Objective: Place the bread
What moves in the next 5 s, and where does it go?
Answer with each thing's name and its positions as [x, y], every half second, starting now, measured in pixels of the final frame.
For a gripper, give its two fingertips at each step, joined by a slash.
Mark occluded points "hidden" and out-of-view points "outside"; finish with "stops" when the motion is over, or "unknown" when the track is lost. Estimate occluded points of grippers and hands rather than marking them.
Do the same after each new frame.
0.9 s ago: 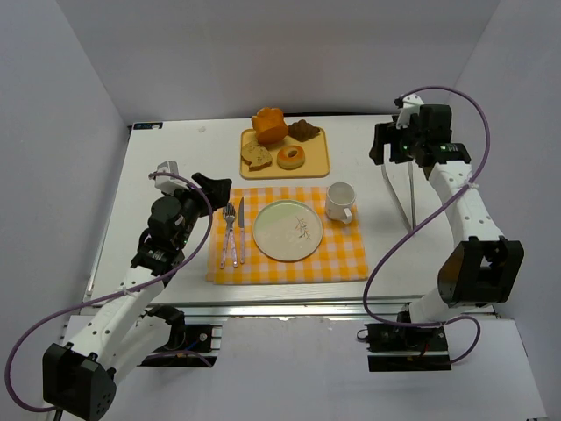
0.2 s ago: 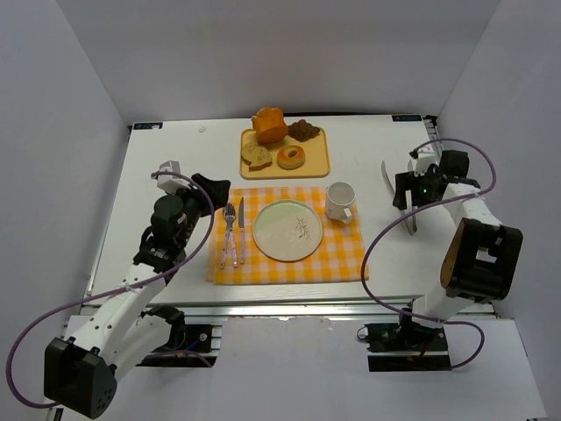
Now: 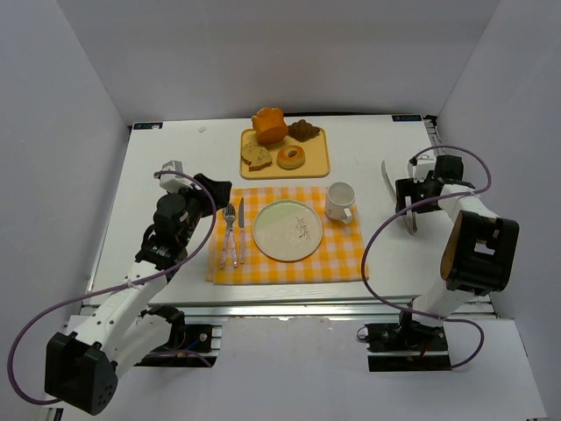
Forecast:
golden bagel: [291, 157] [291, 157] [291, 157] [291, 157] [291, 157] [291, 157] [290, 157] [288, 158] [281, 183] [278, 209] [278, 218]
metal tongs: [403, 196] [403, 195] [384, 158] [342, 142] [318, 156] [316, 161] [316, 161] [315, 161] [317, 187] [317, 209] [315, 210]
robot's right gripper: [397, 211]/[423, 207] [397, 207]/[418, 205] [393, 189]/[398, 187] [330, 134]/[338, 126] [314, 167]/[319, 157] [318, 169]/[322, 158] [319, 167]/[322, 160] [319, 166]/[321, 161] [323, 184]/[324, 179] [322, 218]/[323, 213] [319, 223]/[321, 211]

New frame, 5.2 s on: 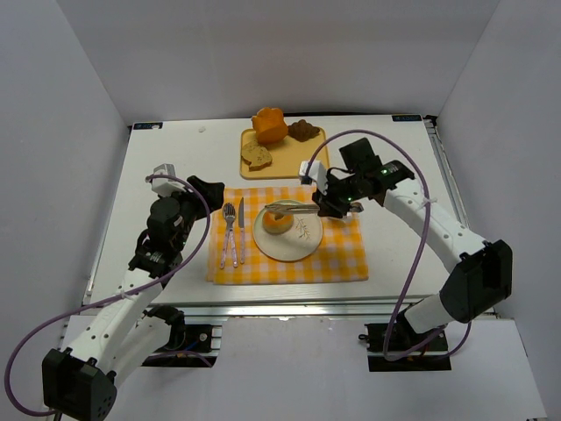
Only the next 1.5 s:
metal tongs: [314, 208] [388, 160] [402, 197] [402, 198]
robot's right gripper: [319, 213]/[320, 205] [406, 170]/[410, 169] [397, 206]/[412, 207] [397, 199]/[423, 198]

